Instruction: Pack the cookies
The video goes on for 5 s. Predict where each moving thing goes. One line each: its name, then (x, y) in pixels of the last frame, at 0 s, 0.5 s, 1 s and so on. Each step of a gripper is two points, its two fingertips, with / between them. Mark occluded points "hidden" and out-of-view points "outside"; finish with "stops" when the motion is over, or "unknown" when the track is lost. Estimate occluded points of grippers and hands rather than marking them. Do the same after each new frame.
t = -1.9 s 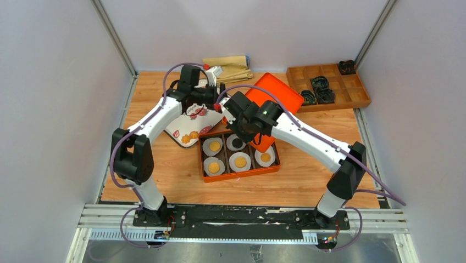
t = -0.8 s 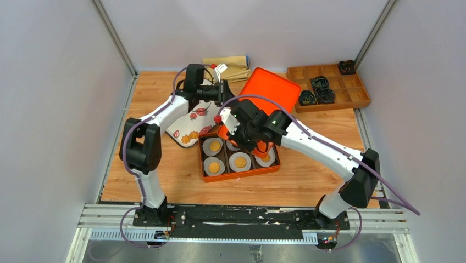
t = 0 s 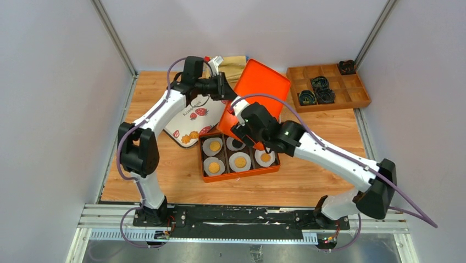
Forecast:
orange box lid: (254, 102) (255, 94) (252, 96) (258, 94) (277, 87) (250, 100) (237, 122) (235, 141) (238, 150) (239, 151) (238, 155)
robot's left gripper: (237, 98)/(239, 98) (240, 87)/(242, 87) (236, 90)/(237, 89) (231, 85)/(240, 82) (205, 68)/(217, 67) (195, 93)/(206, 92) (186, 109)/(198, 107) (192, 119)/(203, 119) (191, 128)/(202, 127) (187, 144)/(195, 143) (190, 150)/(195, 149)
robot's right gripper: (246, 134)/(259, 120) (239, 136)/(250, 122) (246, 125)/(247, 124) (255, 120)/(256, 119) (274, 104)/(277, 103) (261, 109)/(262, 110) (262, 121)/(262, 122) (262, 138)/(262, 139) (266, 146)/(267, 149) (272, 143)/(274, 147) (275, 136)/(278, 140)

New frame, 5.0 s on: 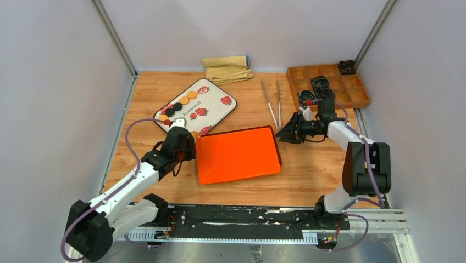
orange box lid: (238, 155) (238, 155) (238, 155) (239, 156) (238, 157) (238, 156) (238, 155) (239, 153) (237, 150) (236, 147) (235, 146)
robot's left gripper: (190, 150)/(195, 150) (185, 153)/(188, 152) (192, 161)/(193, 161) (196, 159)/(198, 158) (194, 151)/(195, 151) (187, 143)/(189, 143) (197, 150)/(199, 150) (200, 146)/(202, 146) stops
robot's right gripper: (276, 135)/(279, 139) (294, 135)/(298, 137) (297, 151)/(297, 151) (277, 157)/(277, 157) (275, 156)/(275, 156) (285, 150)/(290, 151) (274, 159)/(278, 161) (274, 162)/(278, 164) (272, 157)/(276, 159) (269, 150)/(272, 152) (270, 147)/(270, 147)

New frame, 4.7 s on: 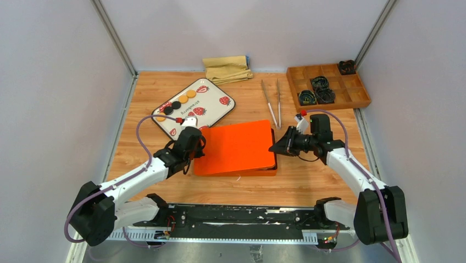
robot's left gripper: (200, 146)/(202, 146) (200, 141)/(202, 141) (197, 137)/(199, 137) (189, 149)/(191, 149) (198, 153)/(200, 152) (200, 152)/(201, 152) (199, 152)/(200, 152) (187, 143)/(188, 142) (203, 134)/(204, 134) (218, 143)/(219, 143) (225, 140)/(225, 140)
robot's right gripper: (270, 150)/(271, 150) (270, 145)/(271, 146) (273, 149)/(274, 149) (279, 151)/(280, 151) (283, 149)/(290, 152) (289, 156)/(289, 156) (279, 157)/(279, 157) (291, 153)/(291, 153) (298, 147)/(298, 147) (295, 138)/(295, 138) (269, 142)/(269, 142)

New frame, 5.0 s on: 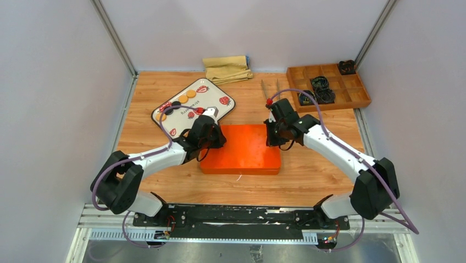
strawberry-print tray with cookies: (194, 112) (194, 112) (194, 112) (194, 112) (194, 112) (194, 112) (194, 112) (194, 112) (193, 111) (196, 110) (225, 106)
robot's left gripper: (225, 140)/(226, 140) (225, 140)/(226, 140) (226, 140)/(226, 140) (225, 141)/(226, 141) (222, 143)/(223, 143) (220, 143)/(220, 143) (218, 138)/(219, 138) (199, 115)/(200, 115) (191, 135)/(191, 135) stops
robot's right gripper: (268, 143)/(268, 143) (269, 156)/(269, 156) (274, 149)/(274, 149) (282, 173)/(282, 173) (275, 145)/(275, 145) (274, 138)/(274, 138) (253, 107)/(256, 106) (234, 105)/(234, 105) (228, 110)/(229, 110) (234, 109)/(235, 109) (259, 119)/(260, 119)

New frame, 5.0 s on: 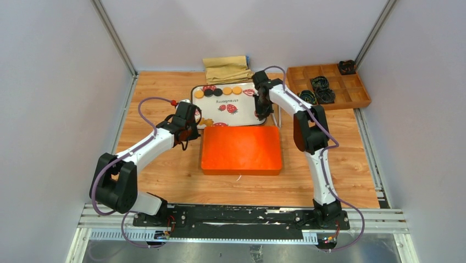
orange box lid: (242, 148) (242, 148) (242, 148) (242, 148) (242, 148) (242, 148) (242, 148) (237, 149) (230, 150) stops
orange cookie box: (242, 152) (242, 152) (242, 152) (242, 152) (242, 152) (242, 152) (242, 152) (237, 153) (230, 154) stops
robot's left gripper: (195, 135)/(195, 135) (196, 134)/(196, 134) (219, 128)/(219, 128) (221, 134)/(221, 134) (220, 137)/(220, 137) (201, 136)/(201, 136) (189, 151)/(189, 151) (194, 153)/(194, 153) (188, 152)/(188, 152) (187, 154)/(187, 154) (181, 133)/(181, 133)
robot's right gripper: (261, 120)/(261, 120) (267, 121)/(268, 121) (284, 113)/(288, 113) (284, 119)/(287, 120) (282, 118)/(285, 118) (283, 117)/(285, 118) (290, 134)/(292, 135) (277, 153)/(278, 153) (270, 156)/(271, 156) (271, 157)/(273, 157) (282, 149)/(284, 149)

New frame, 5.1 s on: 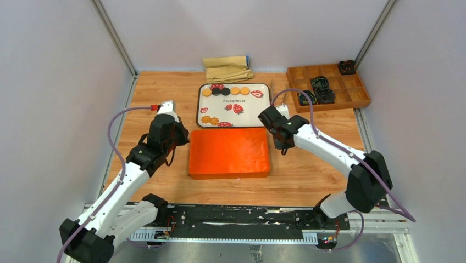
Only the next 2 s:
robot's left gripper: (187, 131)/(187, 131) (209, 151)/(209, 151) (214, 150)/(214, 150) (204, 132)/(206, 132) (196, 133)/(199, 133)
robot's right gripper: (285, 145)/(286, 145) (285, 139)/(287, 139) (281, 138)/(294, 137) (279, 132)/(300, 130) (280, 130)/(301, 128)

